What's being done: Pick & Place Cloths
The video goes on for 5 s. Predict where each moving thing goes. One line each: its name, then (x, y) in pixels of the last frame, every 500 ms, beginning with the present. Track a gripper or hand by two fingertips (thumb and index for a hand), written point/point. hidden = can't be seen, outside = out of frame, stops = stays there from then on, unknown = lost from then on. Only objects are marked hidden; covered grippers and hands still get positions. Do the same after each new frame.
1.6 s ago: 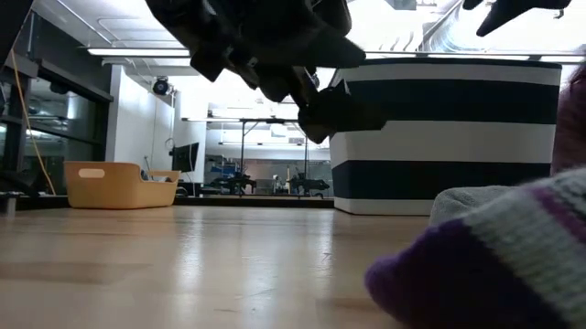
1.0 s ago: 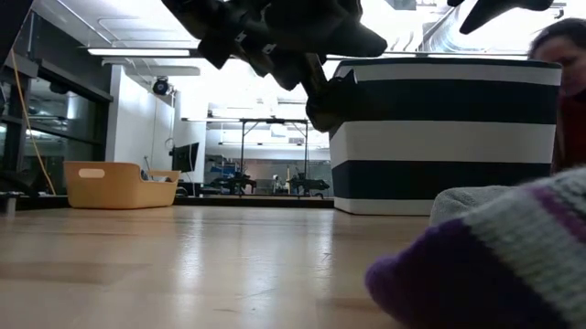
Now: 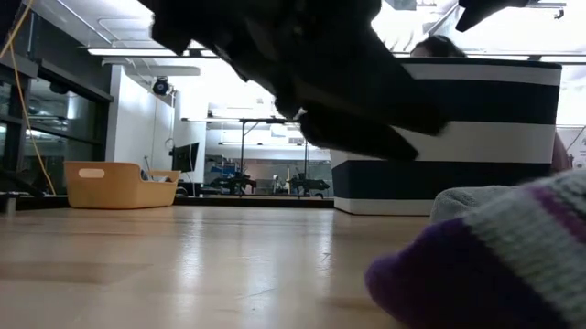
grey and purple striped socks: (502, 249) (502, 249) (502, 249) (502, 247) (499, 241) (365, 204) (267, 153) (210, 119) (193, 125) (173, 137) (152, 147)
robot's left gripper: (408, 146)/(433, 116) (427, 215)/(463, 205) (440, 219)/(470, 210) (455, 204)/(475, 197) (470, 197)/(470, 197) (359, 128)/(359, 128) (267, 92)/(268, 92) (211, 70)/(211, 70) (192, 83)/(192, 83) (181, 100)/(181, 100) (160, 114)/(160, 114)

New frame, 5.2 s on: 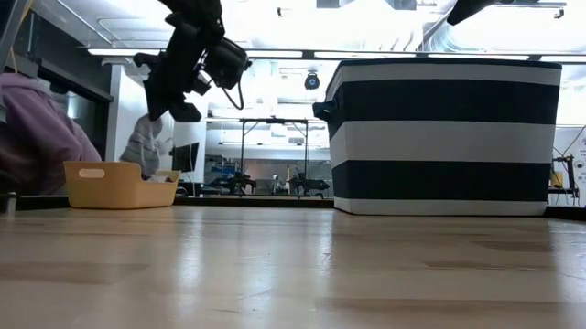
grey and purple striped socks: (143, 149) (115, 164) hidden hidden hidden hidden hidden hidden hidden hidden hidden
blue-gloved hand: outside outside outside outside (7, 187)/(2, 192) (8, 188)/(2, 192) (9, 188)/(3, 192) (20, 187)/(16, 193) outside outside outside
robot's left gripper: (153, 115)/(153, 115) (108, 136)/(108, 136) (128, 164)/(128, 164) (138, 174)/(138, 174) (133, 188)/(133, 188) (128, 190)/(131, 193) (139, 161)/(154, 167) (173, 127)/(188, 124) (198, 100)/(209, 92) (236, 49)/(241, 33) (251, 35)/(247, 10)
robot's right gripper: (456, 1)/(451, 23) (456, 1)/(451, 23) outside/(450, 22) outside/(449, 22) outside/(450, 22) outside/(450, 22) outside/(450, 22) outside/(451, 22) outside/(493, 11) outside/(503, 2) outside/(463, 19)

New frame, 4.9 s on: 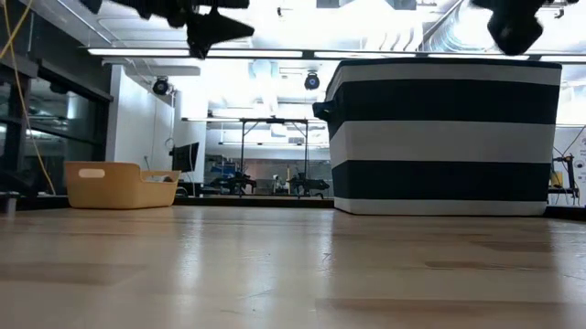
robot's left gripper: (252, 28)/(248, 3) (237, 45)/(229, 20) (201, 45)/(187, 21) (176, 55)/(161, 33) (156, 71)/(140, 51) (149, 84)/(132, 65) (151, 89)/(138, 74) (145, 82)/(132, 67) (136, 72)/(113, 54) stops
robot's right gripper: outside (471, 14)/(449, 53) (457, 33)/(439, 69) (458, 37)/(439, 72) (456, 60)/(440, 91) (463, 84)/(446, 113) (467, 86)/(452, 111) stops

